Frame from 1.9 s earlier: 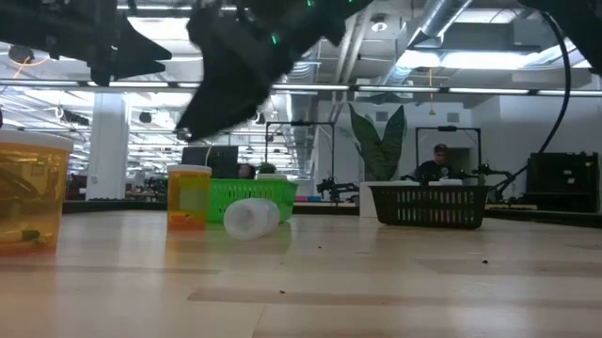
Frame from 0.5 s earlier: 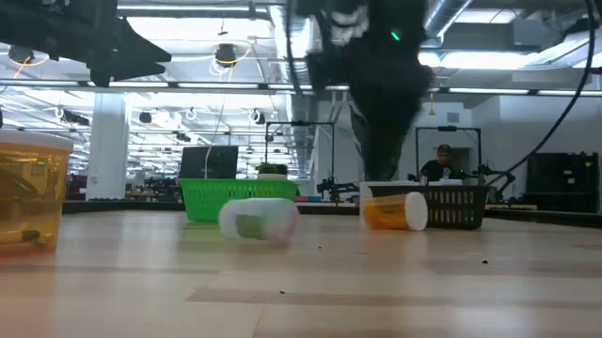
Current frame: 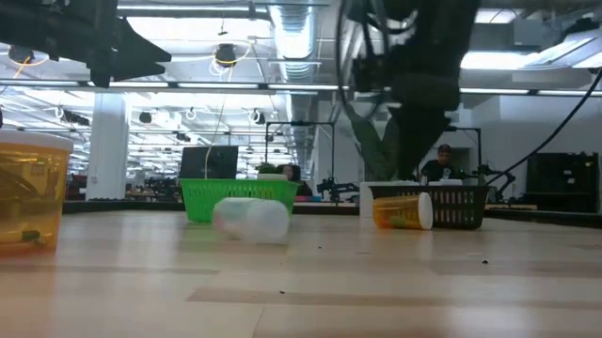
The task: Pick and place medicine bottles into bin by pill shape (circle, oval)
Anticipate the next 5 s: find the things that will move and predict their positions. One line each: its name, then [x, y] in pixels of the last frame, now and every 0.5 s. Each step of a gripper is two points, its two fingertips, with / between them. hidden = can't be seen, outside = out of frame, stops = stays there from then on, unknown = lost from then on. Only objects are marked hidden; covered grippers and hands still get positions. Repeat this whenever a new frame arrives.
orange pill bottle with green label: [403, 211] [403, 212] [404, 213] [393, 213] [392, 191] [396, 153] [399, 135] [401, 146] [403, 157] [395, 162] [373, 186]
clear pill bottle: [251, 220] [256, 220] [245, 219] [262, 219] [266, 219] [261, 218] stops
right gripper: [406, 180]/[396, 178] [427, 207]/[423, 201] [413, 209]/[415, 207] [397, 223]/[401, 219] [401, 206]/[400, 195] [418, 166]/[407, 148] [429, 144]/[408, 124] [433, 146]/[401, 135] [437, 149]/[393, 146] [427, 155]/[378, 154] [420, 165]/[369, 161]

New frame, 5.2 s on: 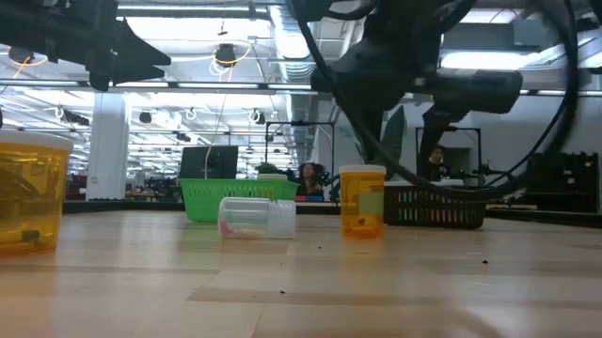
orange pill bottle with green label: [362, 201] [362, 201] [362, 201] [362, 201] [362, 201] [362, 201] [347, 181] [286, 101] [254, 97] [234, 126] [230, 156]
right gripper: [420, 170]/[369, 165] [371, 90]/[384, 84] [361, 120]/[360, 115] [358, 145]/[357, 139] [370, 173]/[357, 166] [371, 182]/[358, 176] [351, 160]/[345, 155] [291, 83]/[291, 78] [258, 84]/[263, 79] [239, 113]/[242, 108] [232, 146]/[236, 140]

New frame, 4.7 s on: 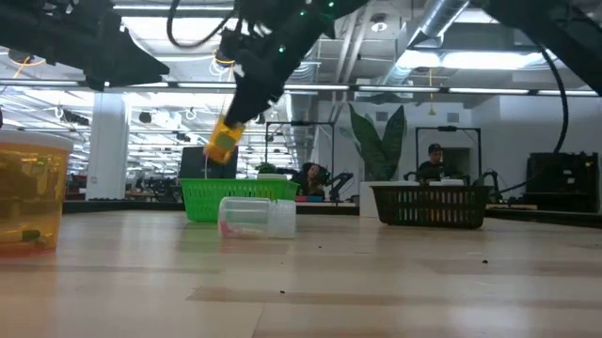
orange pill bottle with green label: [225, 139] [234, 170] [241, 191] stops
orange pill bottle with white cap: [21, 192] [21, 192] [21, 192] [21, 192] [21, 192] [21, 192] [21, 192] [21, 192] [21, 192] [24, 192] [108, 142]
left gripper: [168, 70]/[161, 80] [167, 71]/[161, 81] [167, 71]/[161, 81] [167, 71]/[161, 81] [167, 71]/[161, 81] [167, 72]/[161, 81] [167, 75]/[159, 86] [167, 76]/[158, 87] stops
right gripper: [229, 127]/[232, 121] [235, 161]/[238, 156] [239, 178]/[242, 175] [239, 179]/[241, 175] [234, 158]/[234, 152] [209, 80]/[204, 70] [91, 41]/[104, 48] [45, 85]/[90, 95] [16, 123]/[60, 135] [0, 150]/[45, 156] [95, 108]/[118, 110]

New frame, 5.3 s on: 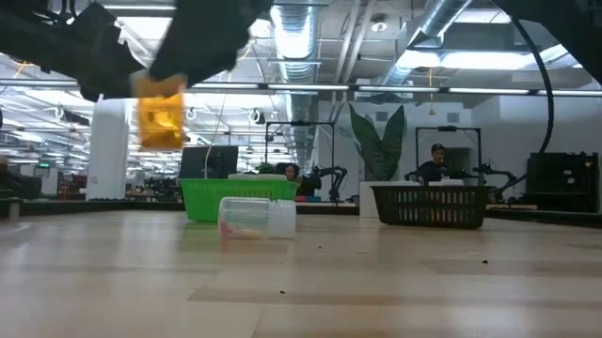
orange pill bottle with white cap: [159, 111] [213, 111] [215, 142] [212, 161] [206, 173] [207, 178] [211, 187] [211, 193] stops
right gripper: [153, 81]/[162, 82] [208, 88]/[215, 88] [209, 121]/[215, 119] [206, 142]/[212, 139] [200, 153]/[207, 150] [202, 160]/[208, 156] [206, 169]/[212, 166] [206, 171]/[214, 169] [242, 126]/[242, 115] [269, 125]/[264, 108] [274, 175]/[270, 160]

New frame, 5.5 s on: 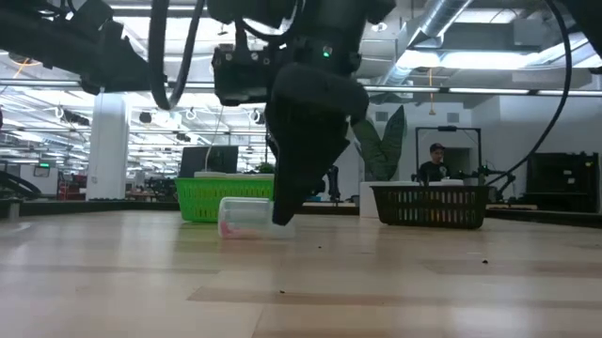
clear pill bottle: [257, 218] [267, 217] [289, 196] [291, 139] [296, 137] [328, 158] [360, 179] [388, 196] [401, 200] [414, 204] [416, 204]
right gripper: [279, 224]/[277, 212] [298, 239]/[294, 226] [319, 211]/[312, 200] [315, 149]/[307, 136] [317, 145]/[308, 128] [351, 158]/[334, 143] [384, 170]/[360, 159] [409, 173]/[381, 164] [398, 137]/[381, 129] [387, 101]/[381, 95] [393, 150]/[384, 146]

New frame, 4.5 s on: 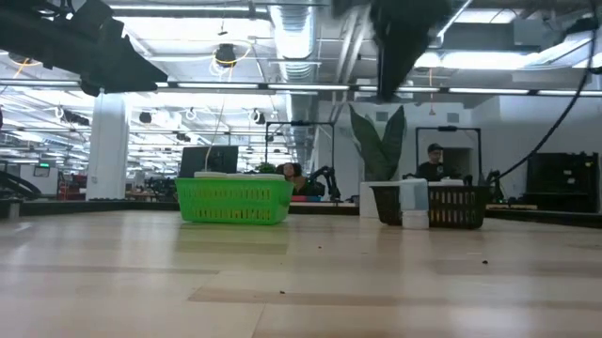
clear pill bottle: [414, 204] [416, 204] [427, 202] [478, 218] [479, 217] [480, 217] [480, 217] [476, 218] [373, 74] [324, 87] [294, 123]
right gripper: [387, 101]/[381, 95] [393, 150]/[384, 146] [403, 195]/[398, 187] [442, 160]/[436, 153] [470, 192]/[467, 181] [493, 221]/[491, 207] [493, 233]/[490, 222] [492, 232]/[490, 220] [396, 84]/[395, 54] [343, 90]/[324, 69] [310, 120]/[286, 107]

